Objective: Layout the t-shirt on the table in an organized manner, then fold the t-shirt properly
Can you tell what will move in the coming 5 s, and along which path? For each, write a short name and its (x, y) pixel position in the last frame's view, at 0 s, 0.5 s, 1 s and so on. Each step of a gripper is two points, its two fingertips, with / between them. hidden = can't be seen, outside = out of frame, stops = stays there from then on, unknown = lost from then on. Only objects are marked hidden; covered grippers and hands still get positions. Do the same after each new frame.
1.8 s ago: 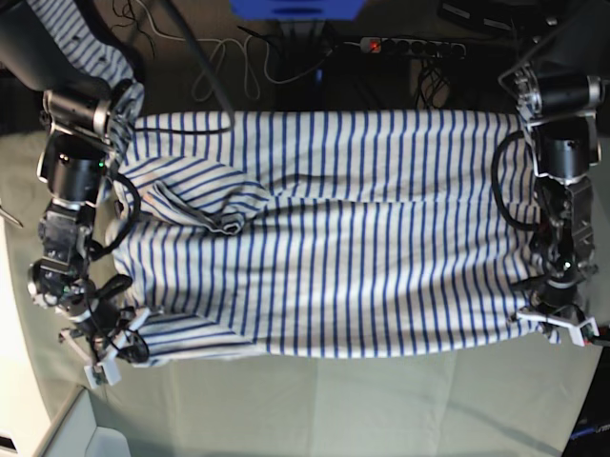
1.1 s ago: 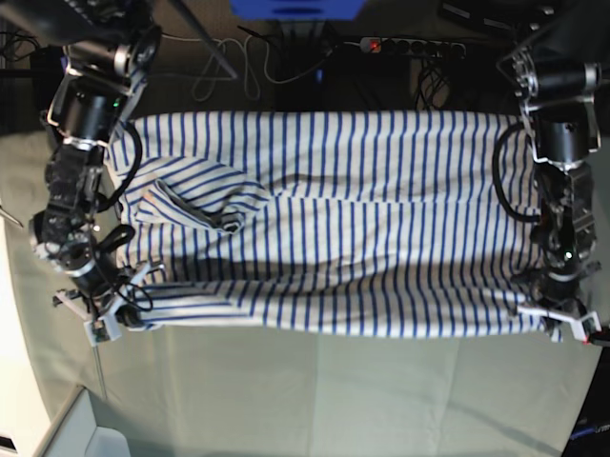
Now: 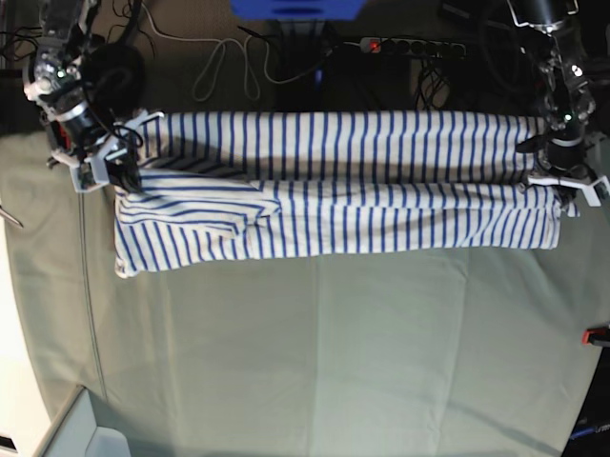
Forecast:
blue and white striped t-shirt: (333, 185) (334, 181) (336, 177) (336, 177) (336, 177) (336, 177) (336, 177) (314, 178) (284, 179) (277, 178) (274, 178)
robot's left gripper: (566, 197)/(564, 199) (569, 186)/(567, 188) (578, 177)/(576, 179) (580, 179)/(573, 184) (589, 169)/(560, 188) (578, 155)/(545, 180) (561, 164)/(548, 175) (542, 200)/(537, 202) (347, 200)/(342, 199) (320, 190)/(314, 189) (302, 194)/(296, 193)
robot's right gripper: (140, 188)/(138, 189) (144, 174)/(142, 175) (148, 165)/(146, 166) (147, 152)/(127, 159) (125, 182)/(99, 189) (160, 182)/(137, 189) (160, 182)/(137, 188) (160, 184)/(137, 190) (160, 189)/(136, 196) stops

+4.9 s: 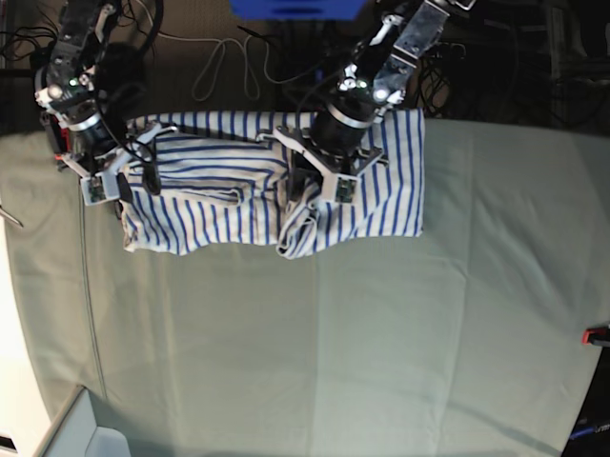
blue and white striped t-shirt: (274, 178) (274, 178) (274, 178) (274, 178) (274, 178) (274, 178) (279, 178) (284, 178) (324, 180) (343, 182) (346, 180)
robot's left gripper: (301, 195)/(295, 194) (308, 192)/(276, 185) (382, 218)/(358, 219) (280, 178)/(260, 172) (309, 203)/(288, 194) (459, 213)/(437, 211) (524, 221)/(504, 225) (582, 200)/(565, 209) (593, 175)/(578, 184) (588, 155)/(572, 164) (600, 139)/(586, 148)
robot's right gripper: (159, 190)/(136, 197) (159, 191)/(136, 198) (159, 192)/(136, 198) (155, 193)/(131, 199) (143, 206)/(110, 212) (142, 192)/(110, 193) (153, 186)/(128, 186) (159, 198)/(155, 199) (278, 199)/(273, 202) (368, 210)/(365, 215) (418, 202)/(415, 207)

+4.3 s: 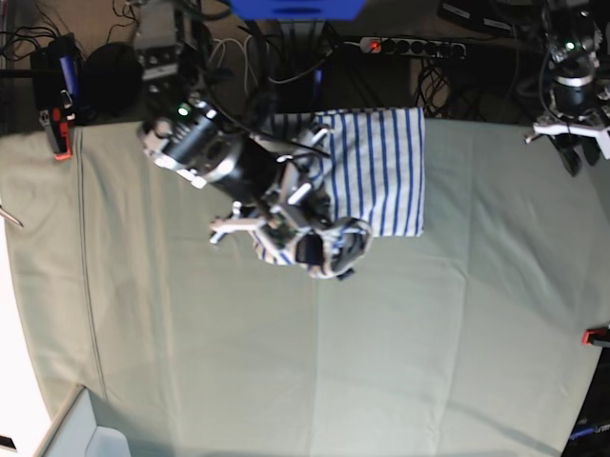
robot's left gripper: (590, 161)/(574, 170) (599, 145)/(584, 154) (601, 145)/(586, 154) (596, 150)/(582, 159) (598, 153)/(584, 162) (598, 151)/(584, 160) (598, 153)/(584, 163) (599, 153)/(585, 162) (599, 154)/(585, 163) (600, 151)/(585, 160) (592, 158)/(577, 167)
robot's right gripper: (328, 224)/(323, 228) (416, 195)/(413, 200) (427, 189)/(408, 222) (321, 238)/(299, 259) (357, 162)/(356, 164) (399, 131)/(398, 133) (394, 133)/(393, 135) (424, 104)/(424, 106) (395, 209)/(394, 211) (400, 203)/(399, 205) (427, 232)/(426, 234)

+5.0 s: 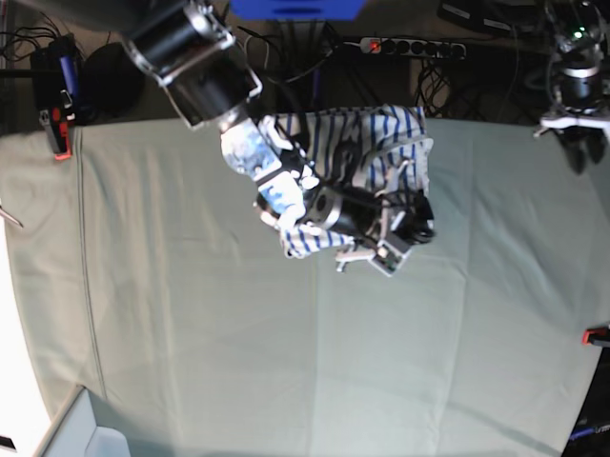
blue and white striped t-shirt: (348, 179) (348, 179) (348, 179) (349, 179) (339, 197) (306, 233) (291, 249) (281, 259) stops
robot's left gripper: (592, 158)/(577, 167) (476, 179)/(438, 186) (437, 182)/(400, 187) (433, 173)/(398, 180) (403, 211)/(394, 211) (339, 290)/(331, 286) (262, 291)/(256, 284) (287, 313)/(280, 307) (287, 322)/(269, 306) (366, 392)/(334, 379) (592, 243)/(567, 255)
robot's right gripper: (427, 232)/(426, 234) (311, 277)/(309, 278) (240, 259)/(238, 260) (239, 250)/(237, 252) (151, 252)/(149, 253) (58, 174)/(57, 174) (52, 152)/(50, 152) (53, 153)/(51, 153) (59, 156)/(57, 156) (118, 221)/(116, 221) (298, 223)/(297, 224)

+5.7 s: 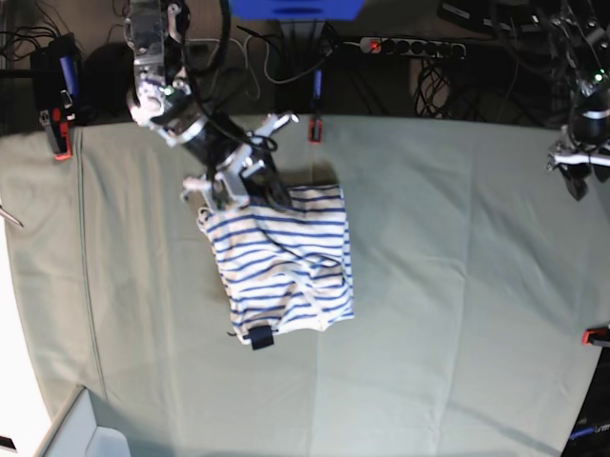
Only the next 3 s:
robot's left gripper: (599, 179)/(577, 194) (599, 177)/(577, 192) (597, 170)/(575, 184) (568, 114)/(568, 114) (481, 69)/(481, 69) (438, 56)/(438, 56) (412, 53)/(412, 53)
robot's right gripper: (290, 202)/(288, 203) (313, 230)/(311, 231) (293, 222)/(291, 223) (186, 175)/(184, 176) (179, 82)/(178, 82) (205, 55)/(204, 54) (167, 40)/(166, 40)

